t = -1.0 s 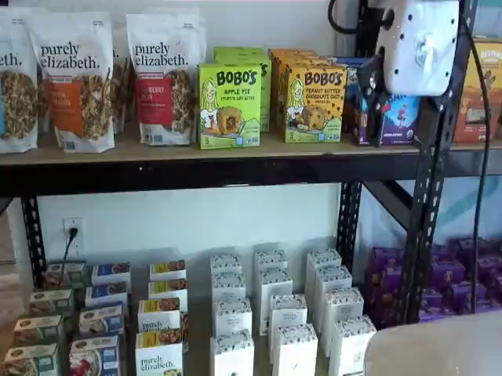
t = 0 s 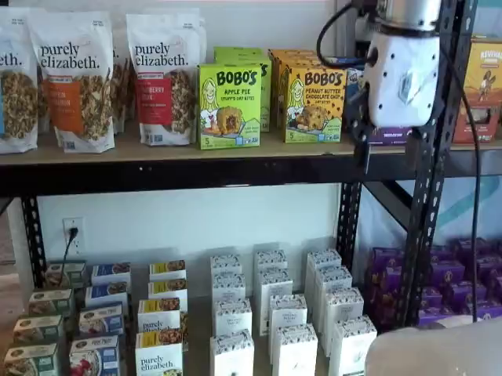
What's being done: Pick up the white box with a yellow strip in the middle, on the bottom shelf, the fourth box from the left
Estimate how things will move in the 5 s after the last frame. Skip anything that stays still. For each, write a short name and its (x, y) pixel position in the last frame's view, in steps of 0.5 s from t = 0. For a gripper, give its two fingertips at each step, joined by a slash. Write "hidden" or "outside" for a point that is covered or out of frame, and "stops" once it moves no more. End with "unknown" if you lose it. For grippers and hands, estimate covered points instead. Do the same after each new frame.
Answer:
white robot gripper with black fingers: (365, 173)/(416, 170) (342, 209)/(391, 204) (322, 245)/(369, 240) (303, 284)/(349, 280) (286, 316)/(330, 312) (273, 339)/(316, 334) (263, 356)/(303, 351) (255, 365)/(294, 360) (250, 368)/(287, 362) (245, 369)/(282, 363) (238, 368)/(274, 362)

